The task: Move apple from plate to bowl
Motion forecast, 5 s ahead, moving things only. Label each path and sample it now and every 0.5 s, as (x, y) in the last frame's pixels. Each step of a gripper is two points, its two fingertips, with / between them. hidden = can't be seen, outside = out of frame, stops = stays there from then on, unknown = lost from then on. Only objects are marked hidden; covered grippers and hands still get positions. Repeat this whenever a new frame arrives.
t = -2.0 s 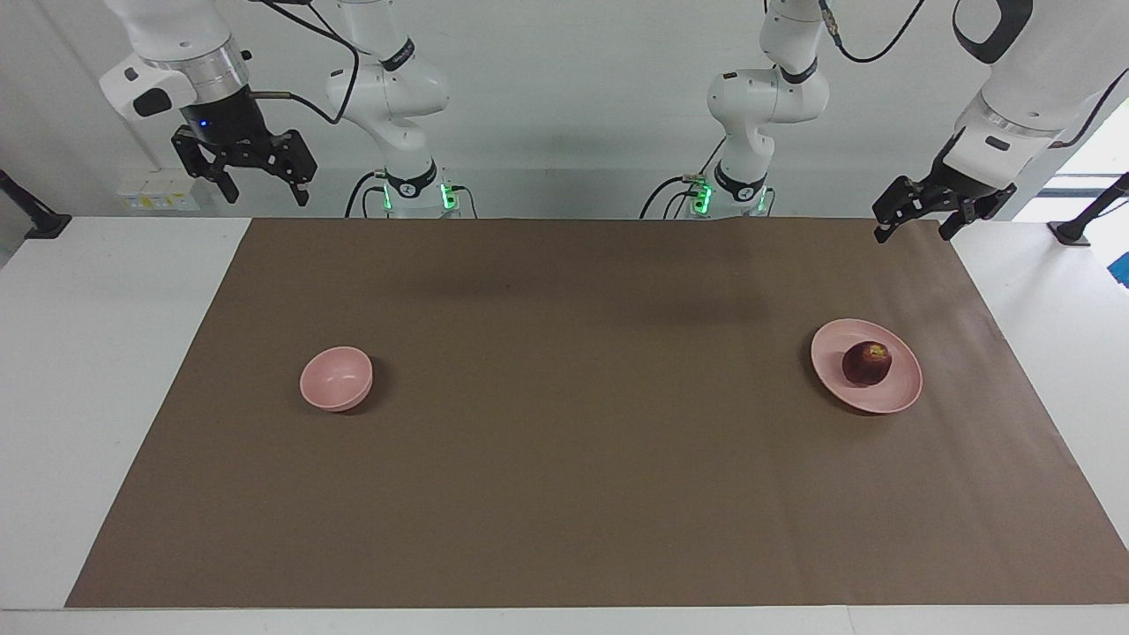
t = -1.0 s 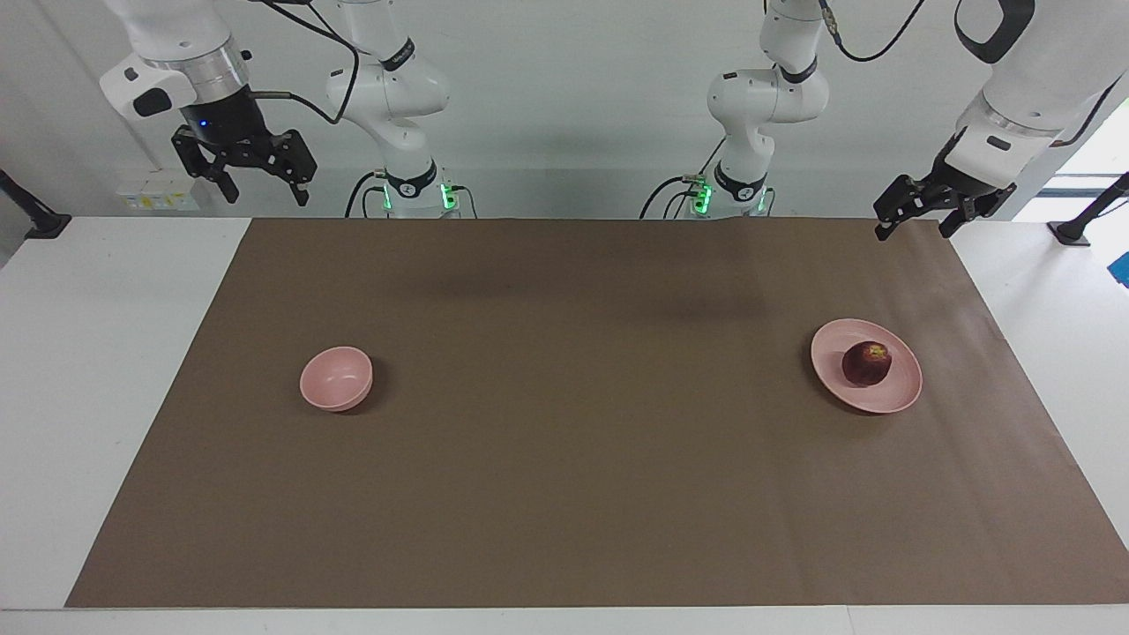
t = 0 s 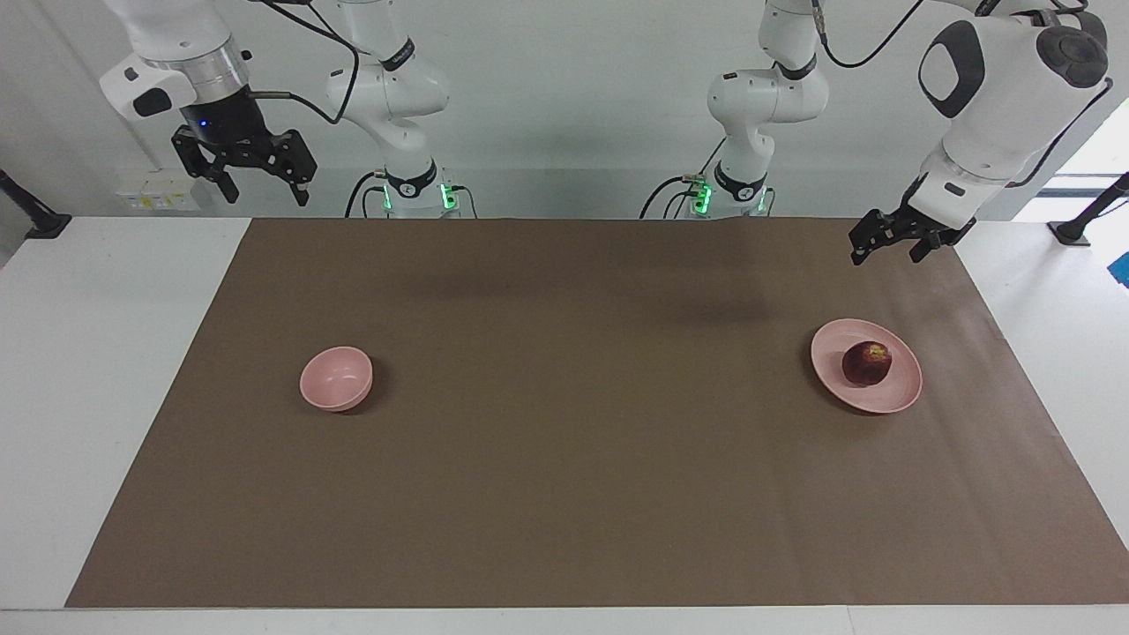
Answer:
dark red apple: (866, 363) (866, 363) (866, 363) (866, 363) (866, 363) (866, 363) (866, 363) (866, 363) (883, 353) (876, 341) (834, 334)
robot's left gripper: (858, 261)/(913, 258) (869, 282)/(922, 281) (857, 307)/(908, 307) (856, 342)/(905, 342) (844, 363)/(892, 363) (842, 368)/(890, 369) (839, 372)/(886, 372) (843, 374)/(882, 374) (860, 364)/(900, 364) (856, 347)/(894, 348) (821, 343)/(852, 340)
robot's right gripper: (236, 197)/(301, 201) (236, 197)/(301, 201) (236, 197)/(301, 201) (236, 197)/(301, 201) (236, 197)/(301, 201) (236, 197)/(301, 201) (236, 197)/(301, 201) (242, 198)/(306, 200) (244, 202)/(307, 203) (259, 213)/(320, 213) (320, 252)/(371, 241)

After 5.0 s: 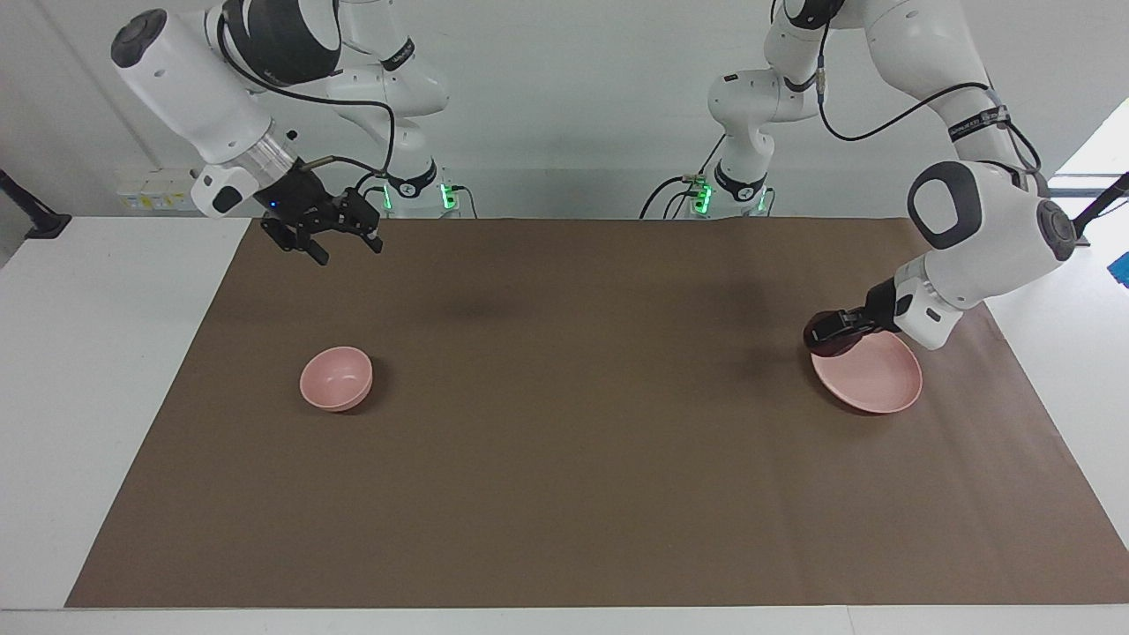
dark red apple: (829, 333) (730, 312) (663, 280) (604, 248) (555, 233) (528, 228) (506, 221) (496, 219) (494, 220) (493, 225) (469, 239)
robot's left gripper: (813, 343)/(843, 340) (714, 323)/(737, 315) (646, 289)/(663, 279) (587, 252)/(603, 242) (539, 242)/(556, 227) (512, 245)/(529, 223) (483, 232)/(502, 208) (473, 233)/(493, 208) (473, 233)/(493, 208) (469, 254)/(490, 224) (492, 282)/(516, 256)
robot's right gripper: (325, 257)/(375, 246) (383, 319)/(417, 299) (455, 309)/(475, 286) (493, 275)/(505, 247) (502, 255)/(508, 224) (500, 250)/(506, 219) (500, 246)/(506, 215) (501, 241)/(506, 210) (503, 240)/(507, 212) (499, 243)/(503, 219) (474, 253)/(481, 231)

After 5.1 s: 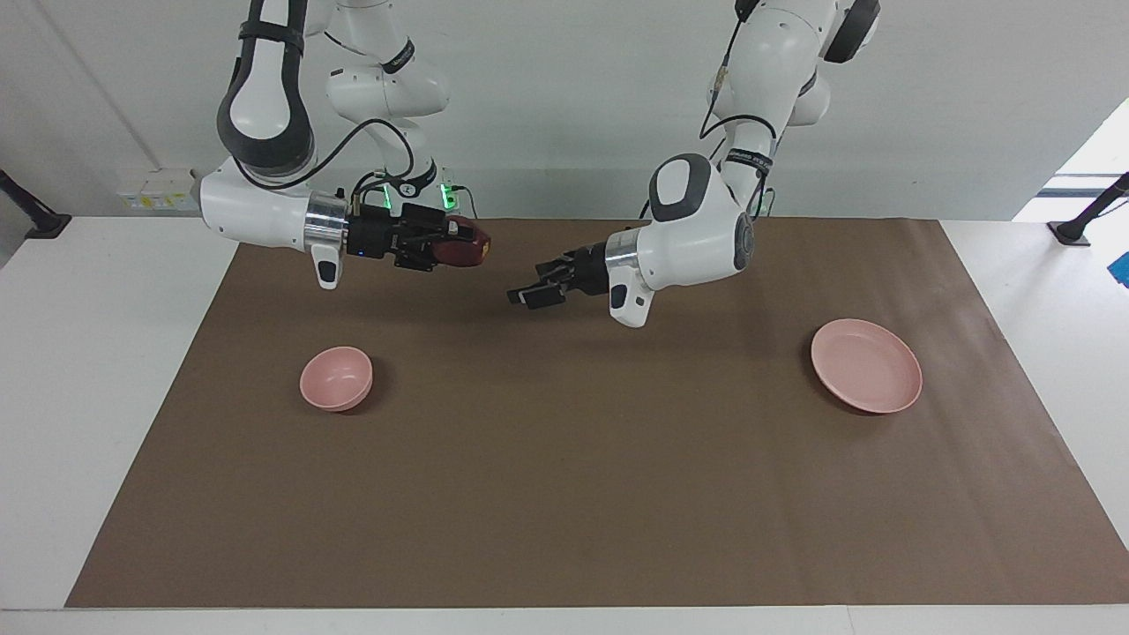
dark red apple: (462, 243) (415, 280) (367, 320) (345, 349) (328, 367) (340, 379) stops
robot's left gripper: (511, 297)/(536, 273) (581, 346)/(614, 325) (621, 367)/(660, 348) (702, 398)/(747, 378) (752, 405)/(805, 396) (829, 391)/(890, 390) (849, 337)/(910, 332) (844, 289)/(902, 282) (863, 270)/(919, 262) (878, 249)/(936, 244) (885, 237)/(943, 233)
robot's right gripper: (464, 258)/(473, 237) (394, 296)/(416, 280) (346, 339)/(384, 326) (311, 368)/(355, 354) (310, 393)/(351, 375) (314, 393)/(352, 373) (317, 395)/(354, 375) (317, 399)/(353, 379) (312, 401)/(359, 377) (310, 392)/(366, 380) (303, 333)/(363, 331)

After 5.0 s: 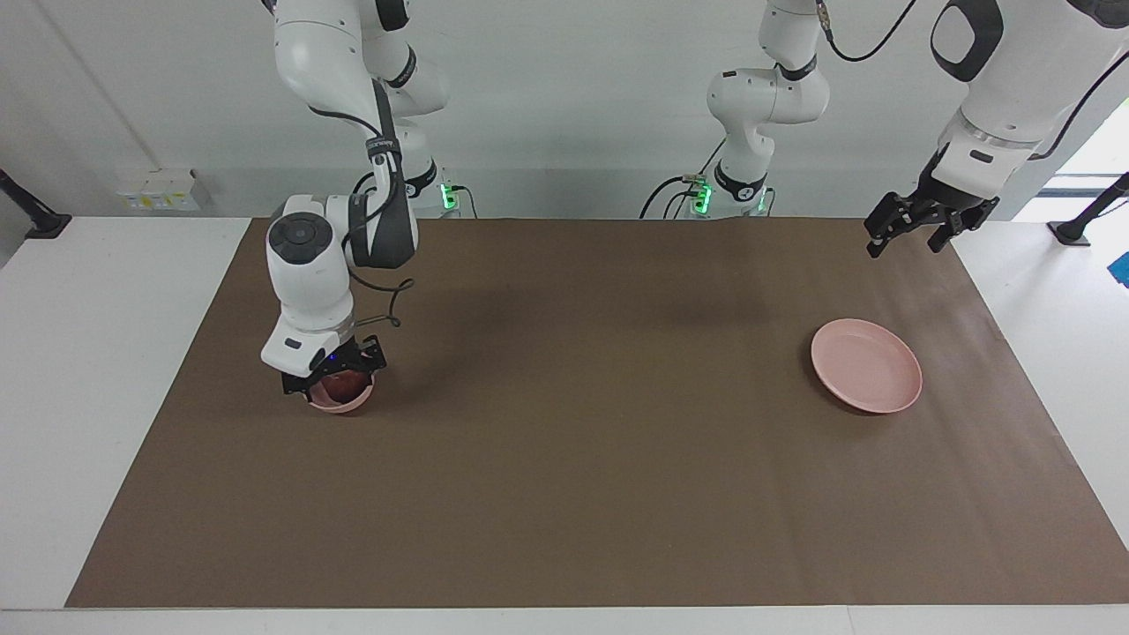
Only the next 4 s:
robot's left gripper: (885, 236)/(943, 232) (878, 219)/(938, 215) (867, 203)/(926, 202) (879, 203)/(939, 203) stops
robot's right gripper: (300, 325)/(359, 323) (268, 237)/(329, 235) (224, 227)/(285, 224) (211, 218)/(269, 214) (212, 227)/(275, 224) (225, 216)/(292, 211) stops

